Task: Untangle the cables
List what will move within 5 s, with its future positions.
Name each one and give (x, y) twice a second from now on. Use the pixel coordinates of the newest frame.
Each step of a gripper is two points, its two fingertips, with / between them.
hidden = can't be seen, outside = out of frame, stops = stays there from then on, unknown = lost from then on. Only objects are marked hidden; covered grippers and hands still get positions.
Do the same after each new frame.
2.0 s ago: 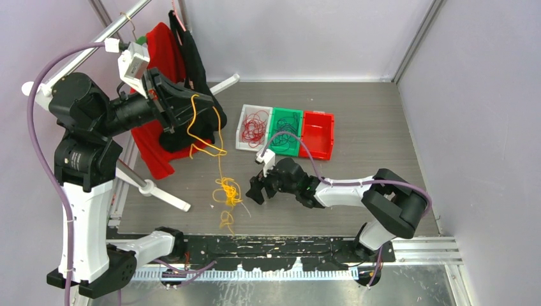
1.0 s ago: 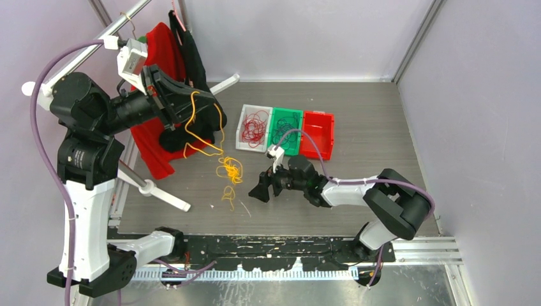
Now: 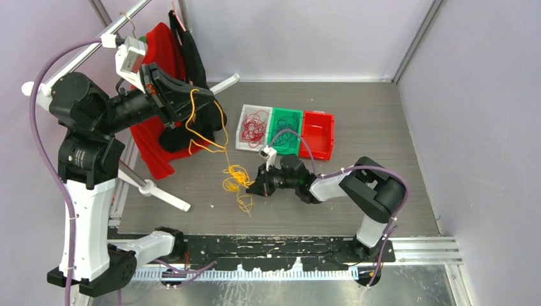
yellow cable: (240, 185) (234, 179) (239, 181) (247, 182) (260, 176) (249, 173) (237, 173) (234, 168) stops
long yellow cable: (216, 141) (212, 142) (214, 143) (219, 157) (236, 199) (229, 195) (223, 193) (223, 193) (227, 196) stops
yellow cable: (237, 178) (230, 174) (236, 177) (241, 179) (255, 191) (249, 189) (236, 192) stops
robot's left gripper: (214, 93)/(214, 94) (212, 96)/(213, 97) (214, 97)/(215, 98) (212, 112)/(213, 113) (212, 163)/(222, 186) (234, 154)/(240, 180) (245, 157)/(245, 159) (244, 153)/(244, 154) stops
robot's right gripper: (246, 190)/(247, 190) (247, 191)/(255, 184) (245, 192)/(250, 187) (263, 183)/(263, 183) (264, 153)/(264, 153) (243, 146)/(243, 146) (233, 145)/(234, 145) (247, 157)/(255, 140) (249, 169)/(257, 152) (230, 168)/(232, 154) (245, 171)/(243, 151)

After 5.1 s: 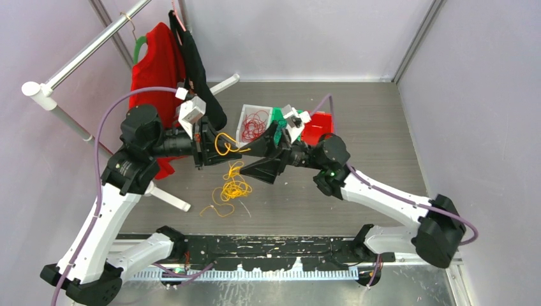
yellow cable: (233, 167) (230, 162) (232, 167) (230, 162) (224, 155) (221, 141) (214, 123) (204, 103) (209, 118) (216, 136) (219, 143)
yellow cable: (236, 188) (231, 182) (235, 190) (231, 185) (220, 183) (223, 187) (240, 192) (263, 193) (265, 198) (265, 203) (265, 204)
robot's left gripper: (242, 152)/(242, 153) (243, 151)/(243, 152) (243, 150)/(243, 151) (243, 145)/(243, 146) (242, 133)/(242, 134) (238, 109)/(238, 110) (227, 92)/(227, 93) (208, 65)/(208, 67) (201, 61)/(202, 63) (232, 114)/(232, 115) (233, 122)/(233, 123)
robot's right gripper: (239, 169)/(238, 150) (225, 161)/(223, 154) (224, 167)/(221, 161) (220, 164)/(219, 161) (216, 172)/(217, 170) (227, 182)/(230, 179) (246, 190)/(248, 189) (267, 192)/(268, 192) (268, 196)/(280, 190) (244, 165)/(254, 140) (212, 163)/(215, 145)

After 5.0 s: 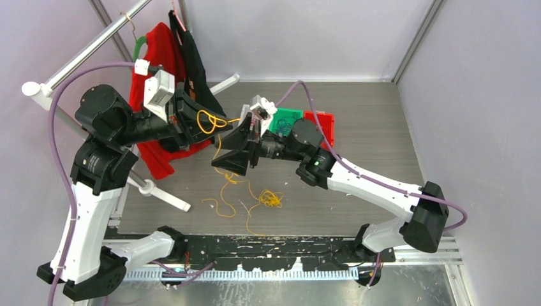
yellow cable: (219, 144) (218, 143) (221, 144) (203, 116) (215, 137) (211, 130) (214, 137) (220, 147) (216, 148) (237, 148) (287, 153)
robot's left gripper: (233, 122)/(233, 123) (232, 119)/(232, 121) (229, 111)/(229, 113) (220, 97)/(220, 98) (226, 104)/(226, 106) (226, 109)/(226, 110) (231, 116)/(231, 118) (232, 119)/(232, 121) (232, 119)/(232, 120) (230, 120)/(231, 122) (229, 148)/(237, 165)
robot's right gripper: (211, 162)/(214, 145) (205, 175)/(205, 169) (221, 189)/(222, 185) (244, 211)/(247, 207) (239, 186)/(245, 166) (222, 172)/(231, 153) (225, 164)/(226, 161) (227, 185)/(230, 162) (218, 183)/(218, 171) (221, 168)/(221, 168) (285, 127)/(285, 127)

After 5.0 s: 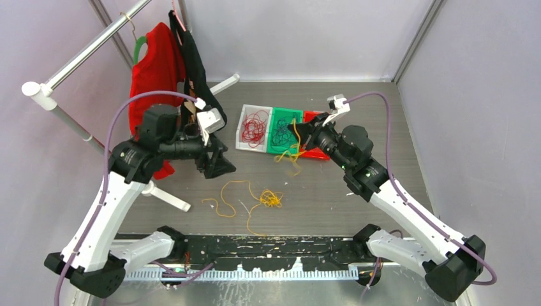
yellow cable: (292, 153) (308, 143) (313, 134) (312, 125) (313, 131) (313, 133) stops
yellow cable: (265, 204) (265, 204) (265, 204) (265, 204) (265, 204) (265, 204) (265, 204) (263, 202) (259, 199) (252, 198) (239, 202)
robot's left gripper: (228, 150)/(236, 167) (220, 155)/(229, 180) (216, 155)/(226, 181) (216, 154)/(226, 181) (215, 152)/(225, 179) (214, 152)/(225, 179) (213, 155)/(225, 180) (213, 155)/(224, 180) (215, 157)/(225, 182) (222, 165)/(228, 188) (230, 173)/(232, 186)
robot's right gripper: (289, 126)/(289, 126) (315, 121)/(315, 121) (336, 112)/(336, 112) (329, 109)/(330, 109) (312, 114)/(312, 114) (313, 119)/(333, 122) (280, 141)/(300, 141) (266, 191)/(275, 187) (274, 196)/(274, 196) (253, 180)/(254, 180) (241, 192)/(241, 191)

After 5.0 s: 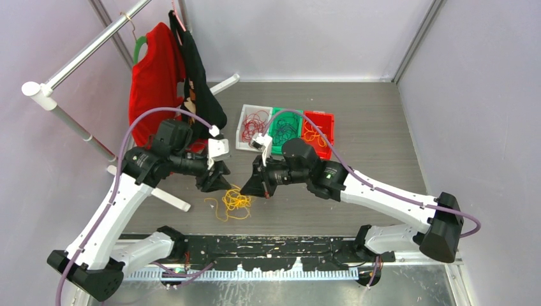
long yellow cable: (229, 203) (228, 204) (229, 201) (229, 191) (232, 182) (239, 178) (243, 170) (231, 142) (214, 108) (202, 99) (164, 89)
yellow cable: (238, 202) (234, 203) (233, 197) (235, 185) (239, 173) (251, 173) (261, 172) (276, 165) (293, 155) (295, 157) (297, 170)
robot's left gripper: (230, 174)/(232, 186) (232, 183)/(232, 187) (229, 180)/(229, 181) (229, 172)/(229, 173) (229, 167)/(229, 168) (220, 149)/(220, 150) (212, 139)/(213, 140) (193, 110)/(194, 110) (154, 66)/(155, 66) (149, 71)/(150, 71) outside
robot's right gripper: (241, 192)/(241, 191) (237, 194)/(238, 194) (240, 193)/(242, 189) (241, 193)/(251, 181) (244, 176)/(245, 175) (269, 175)/(269, 174) (294, 169)/(295, 169) (316, 158)/(316, 158) (336, 167)/(337, 167) (339, 169)/(340, 169) (334, 182)/(335, 183)

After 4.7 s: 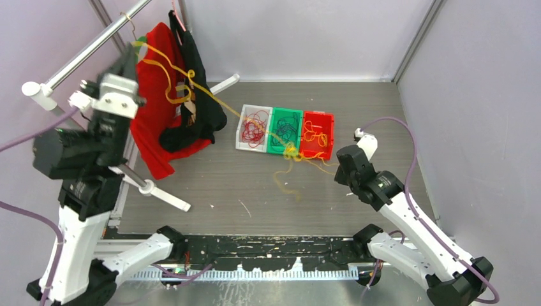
long yellow cable: (203, 97) (127, 80) (137, 103) (96, 115) (35, 123) (73, 121) (111, 144) (134, 156) stops
yellow cable: (294, 164) (299, 175) (306, 183) (311, 181) (316, 173) (283, 173) (269, 184) (265, 188) stops
robot's left gripper: (133, 43)/(134, 43) outside outside outside outside outside (119, 33)/(121, 35) (191, 61)/(192, 63) stops
robot's right gripper: (341, 171)/(341, 171) (332, 189)/(332, 189) (333, 192)/(334, 192) (339, 198)/(340, 199) (347, 195)/(347, 195) (298, 189)/(298, 189) (266, 165)/(282, 162) (190, 147)/(197, 138) (154, 166)/(154, 152) (133, 160)/(132, 149) (135, 161)/(140, 153)

